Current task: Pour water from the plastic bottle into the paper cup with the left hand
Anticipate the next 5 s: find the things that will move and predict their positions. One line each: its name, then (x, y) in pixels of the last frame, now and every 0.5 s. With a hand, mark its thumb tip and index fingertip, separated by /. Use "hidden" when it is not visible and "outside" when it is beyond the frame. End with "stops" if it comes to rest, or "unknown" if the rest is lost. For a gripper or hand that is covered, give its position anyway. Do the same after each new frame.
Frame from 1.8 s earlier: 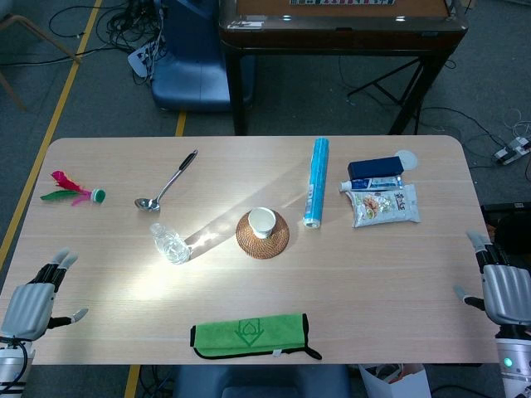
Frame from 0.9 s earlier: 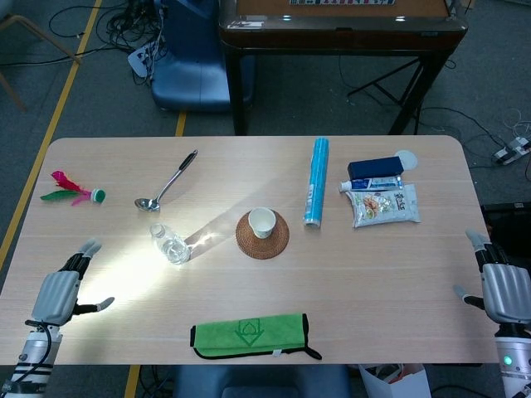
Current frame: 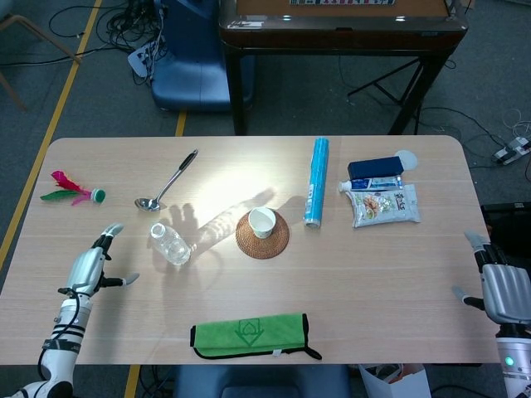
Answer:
clear plastic bottle: (171, 245) (171, 245) (171, 245) (171, 245) (171, 245) (171, 245) (175, 245) (183, 245) (187, 238) (194, 234) (196, 229)
left robot hand: (139, 274)/(123, 226) (151, 268)/(135, 222) (161, 264)/(145, 219) (170, 262)/(154, 218) (177, 260)/(164, 221) (183, 258)/(174, 226) (190, 257)/(180, 231) (196, 257)/(186, 233) (202, 252)/(193, 226) (201, 246)/(197, 221) (198, 242)/(199, 218)

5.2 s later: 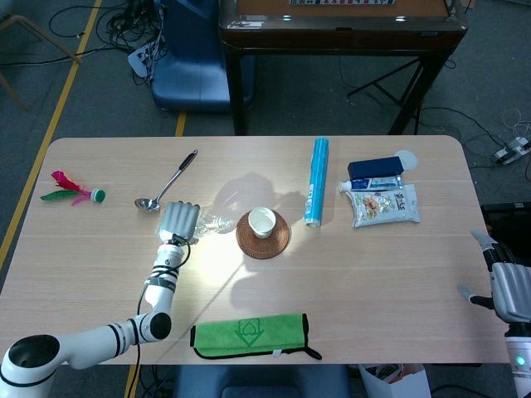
clear plastic bottle: (196, 227) (199, 225) (204, 224) (208, 220) (212, 217) (213, 214) (213, 212) stops
left robot hand: (197, 240)/(199, 216) (198, 238)/(200, 215) (198, 236)/(192, 212) (197, 233)/(188, 210) (199, 230)/(190, 208) (201, 229)/(192, 207) (201, 226)/(192, 205) stops

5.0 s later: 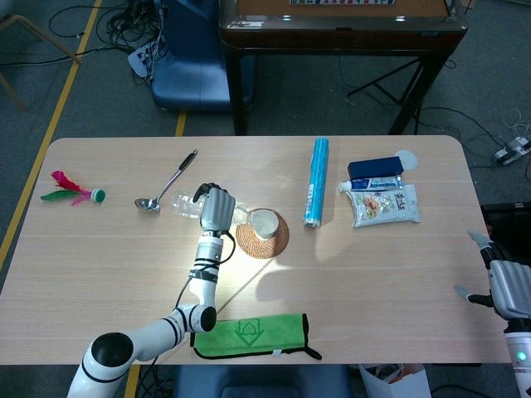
clear plastic bottle: (212, 209) (209, 218) (203, 224) (196, 223) (181, 219) (158, 226) (153, 235) (153, 239) stops
left robot hand: (201, 223)/(192, 203) (198, 231)/(188, 211) (200, 236)/(196, 214) (204, 235)/(197, 211) (199, 227)/(179, 201) (178, 232)/(158, 209) (169, 242)/(152, 216) (168, 248)/(152, 221) (171, 254)/(156, 222) (169, 254)/(150, 209) (162, 255)/(139, 210)

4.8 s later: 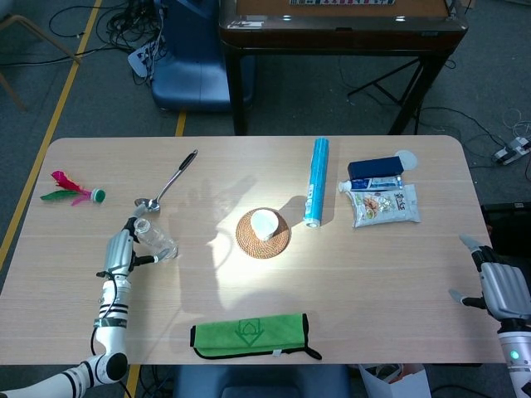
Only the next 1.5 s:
left robot hand: (168, 251)/(145, 206) (153, 261)/(129, 216) (124, 280)/(105, 231) (100, 305)/(91, 266)

